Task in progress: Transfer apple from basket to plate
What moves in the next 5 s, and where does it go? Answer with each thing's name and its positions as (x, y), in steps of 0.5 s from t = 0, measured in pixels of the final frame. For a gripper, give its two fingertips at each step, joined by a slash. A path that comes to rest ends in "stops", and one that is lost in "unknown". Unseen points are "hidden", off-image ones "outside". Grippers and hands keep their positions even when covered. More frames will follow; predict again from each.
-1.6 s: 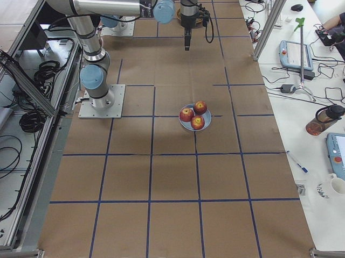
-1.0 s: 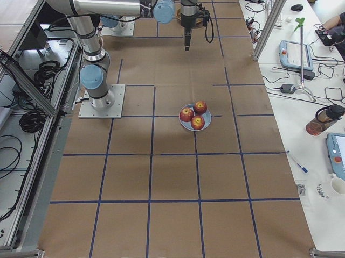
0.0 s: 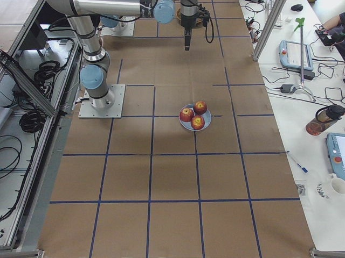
robot's left gripper: outside outside outside (191, 1)/(188, 8) (193, 8)/(191, 15) (191, 12)/(189, 18) (190, 15)/(189, 20) (191, 15)/(190, 18) (194, 14)/(194, 18) (193, 34)/(193, 38) (195, 50)/(194, 55)

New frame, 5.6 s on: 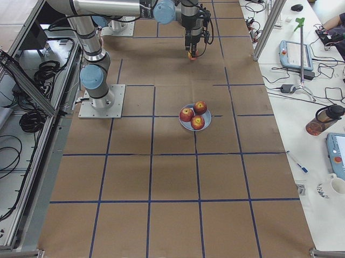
robot's left gripper: (194, 53)/(193, 57) (193, 53)/(192, 58) (192, 51)/(191, 58) (192, 30)/(191, 39) outside/(182, 4) outside outside outside stops
robot's right gripper: (189, 39)/(188, 50) (189, 39)/(188, 50) (189, 39)/(188, 50) (189, 39)/(188, 50) (189, 39)/(188, 50) (190, 38)/(189, 49) (198, 29)/(198, 39) (197, 27)/(197, 36) (197, 33)/(197, 42) (196, 42)/(197, 50) (195, 49)/(195, 57)

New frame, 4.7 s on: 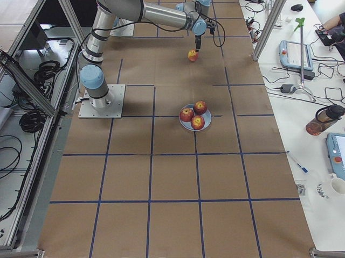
red-yellow apple: (193, 55) (193, 55) (193, 55) (193, 55) (199, 50) (204, 63) (208, 84) (203, 94) (199, 104) (197, 107) (196, 108)
robot's right gripper: (196, 45)/(196, 53) (194, 50)/(194, 58) (193, 53)/(193, 59) (194, 54)/(193, 59) (200, 48)/(199, 53) (206, 57)/(207, 63) (207, 83)/(208, 91) (200, 97)/(202, 104) (196, 104)/(198, 111) (195, 105)/(197, 113) (197, 100)/(200, 114)

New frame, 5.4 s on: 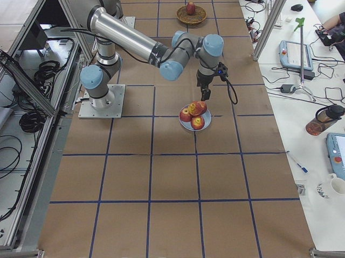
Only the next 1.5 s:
robot's right gripper: (199, 87)/(203, 101) (193, 58)/(196, 71) (188, 42)/(190, 53) (187, 41)/(189, 52)

